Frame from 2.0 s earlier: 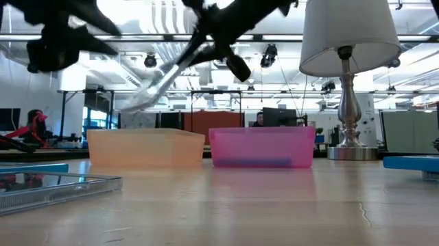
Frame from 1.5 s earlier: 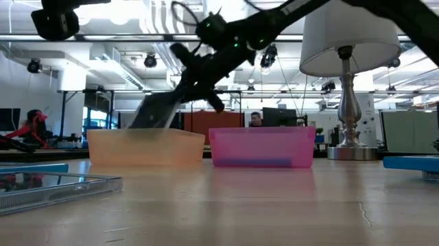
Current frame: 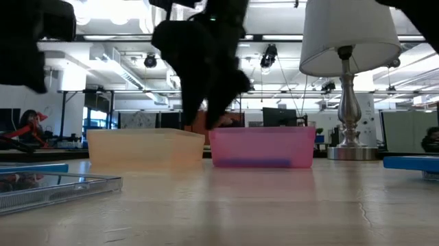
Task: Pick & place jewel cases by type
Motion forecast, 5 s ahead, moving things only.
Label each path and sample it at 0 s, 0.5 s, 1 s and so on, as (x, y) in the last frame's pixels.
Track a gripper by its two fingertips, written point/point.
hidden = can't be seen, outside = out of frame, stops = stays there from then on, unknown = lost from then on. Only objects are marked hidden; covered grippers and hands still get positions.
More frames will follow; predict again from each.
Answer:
clear jewel case: (38, 189) (38, 189) (38, 189) (38, 194) (38, 203) (22, 215) (14, 219) (35, 211) (70, 197) (75, 189) (71, 178)
robot's left gripper: (41, 88)/(41, 75) outside outside outside outside outside outside outside outside outside outside
robot's right gripper: (190, 123)/(208, 127) (220, 131)/(250, 151) (180, 152)/(229, 195) (116, 103)/(160, 146) (59, 151)/(108, 190) (115, 163)/(161, 190) (127, 140)/(163, 166) (118, 60)/(147, 99) (153, 68)/(178, 97) (153, 137)/(181, 160) (145, 167)/(176, 194)

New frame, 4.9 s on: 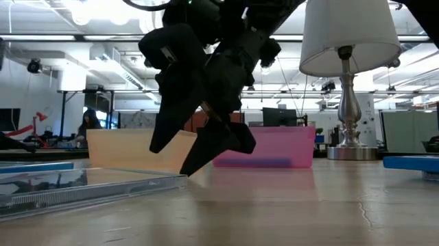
clear jewel case: (143, 148) (143, 148) (143, 148) (143, 148) (143, 148) (143, 148) (143, 148) (143, 148) (136, 153) (126, 162) (126, 162)
clear jewel case: (75, 189) (59, 150) (42, 111) (56, 112) (90, 130) (128, 85) (155, 74) (155, 102) (143, 134) (125, 157) (125, 157)
robot's left gripper: outside outside outside outside (22, 202)/(31, 187) (2, 66)/outside outside outside outside (68, 12)/outside outside
robot's right gripper: (155, 154)/(182, 176) (116, 146)/(148, 192) outside/(97, 38) (55, 40)/(92, 100) (91, 106)/(99, 114) (141, 63)/(141, 63) (167, 78)/(167, 78) (172, 116)/(172, 116) (169, 115)/(172, 122) (174, 99)/(184, 103) (170, 83)/(180, 92)

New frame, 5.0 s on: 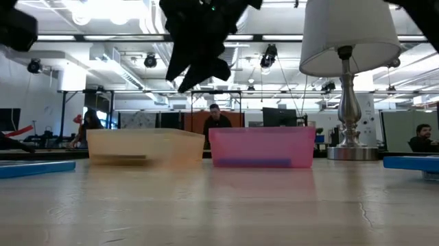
blue disc case: (22, 168) (22, 168) (38, 172) (54, 176) (69, 178) (58, 167) (80, 158) (146, 130) (280, 101) (259, 135) (255, 150)
robot's left gripper: outside outside (57, 153)/(68, 141) outside outside/(12, 188) outside/(0, 209) outside/(13, 206) (86, 100)/(93, 82) (101, 75)/(105, 57) (99, 79)/(103, 62) (100, 78)/(104, 61)
robot's right gripper: (170, 83)/(180, 92) (158, 84)/(175, 104) (214, 73)/(231, 93) (169, 106)/(189, 133) (122, 146)/(163, 186) (77, 88)/(107, 154) (103, 128)/(125, 158) (192, 90)/(193, 91) (294, 89)/(295, 89) (265, 124)/(269, 127) (284, 99)/(305, 103)

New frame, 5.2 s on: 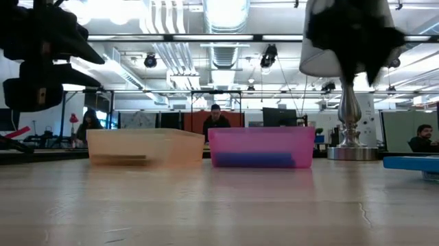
blue disc case: (427, 163) (427, 163) (399, 172) (247, 186) (186, 194) (149, 199) (146, 185) (167, 158) (196, 130) (259, 94) (244, 127)
clear jewel case: (436, 176) (436, 176) hidden (406, 176) stops
robot's left gripper: (99, 79)/(102, 61) (102, 81)/(106, 64) (109, 59)/(112, 39) (99, 94)/(107, 73) (68, 199)/(82, 176) (61, 212)/(71, 192) (28, 238)/(35, 222) (40, 234)/(46, 218) (77, 153)/(80, 138) (97, 102)/(101, 85) (96, 95)/(99, 78)
robot's right gripper: (345, 85)/(364, 88) outside outside (371, 119)/(403, 136) (282, 167)/(313, 181) (212, 174)/(244, 206) (181, 67)/(204, 120) (118, 89)/(150, 141) (214, 111)/(214, 111) (260, 88)/(260, 88) (246, 116)/(255, 124)

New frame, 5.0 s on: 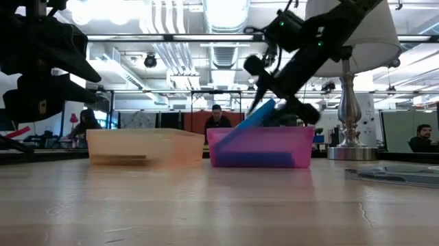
blue disc case: (244, 127) (247, 135) (250, 142) (252, 148) stops
clear jewel case: (406, 176) (401, 176) (395, 176) (376, 180) (300, 200) (285, 204) (285, 204) (280, 201) (255, 187) (240, 179) (239, 179)
robot's left gripper: (96, 95)/(99, 78) (87, 100)/(89, 82) (97, 103)/(99, 84) (104, 98)/(107, 76) (55, 160)/(62, 136) (25, 185)/(31, 152) outside outside outside (113, 130)/(119, 112) (162, 165)/(170, 152)
robot's right gripper: (246, 116)/(255, 124) (364, 89)/(384, 94) outside (399, 141)/outside (341, 150)/(369, 175) outside outside (50, 166)/(152, 234) (134, 76)/(173, 101) (288, 99)/(335, 114) (298, 172)/(361, 204)

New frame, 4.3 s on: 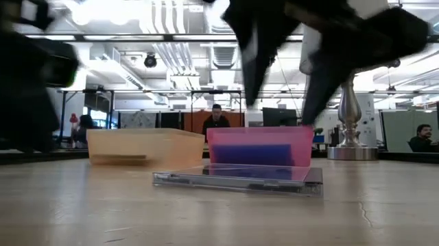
clear jewel case: (240, 179) (239, 179) (239, 179) (230, 175) (193, 150) (171, 108) (168, 89) (164, 71) (168, 89) (159, 126) (156, 142)
robot's left gripper: (50, 147)/(55, 130) (150, 145)/(157, 130) (163, 196)/(171, 182) (147, 204)/(155, 191) (103, 228)/(108, 219) (125, 215)/(131, 202) (110, 186)/(113, 174) (28, 102)/(29, 80) (55, 26)/outside (69, 15)/outside (81, 24)/(82, 1)
robot's right gripper: (252, 106)/(299, 121) (290, 157)/(344, 181) (284, 188)/(341, 223) (245, 162)/(282, 199) (224, 82)/(251, 121) (169, 52)/(193, 90) (186, 107)/(199, 121) (173, 54)/(174, 56) (178, 81)/(179, 82) (165, 117)/(171, 123) (188, 103)/(203, 107)

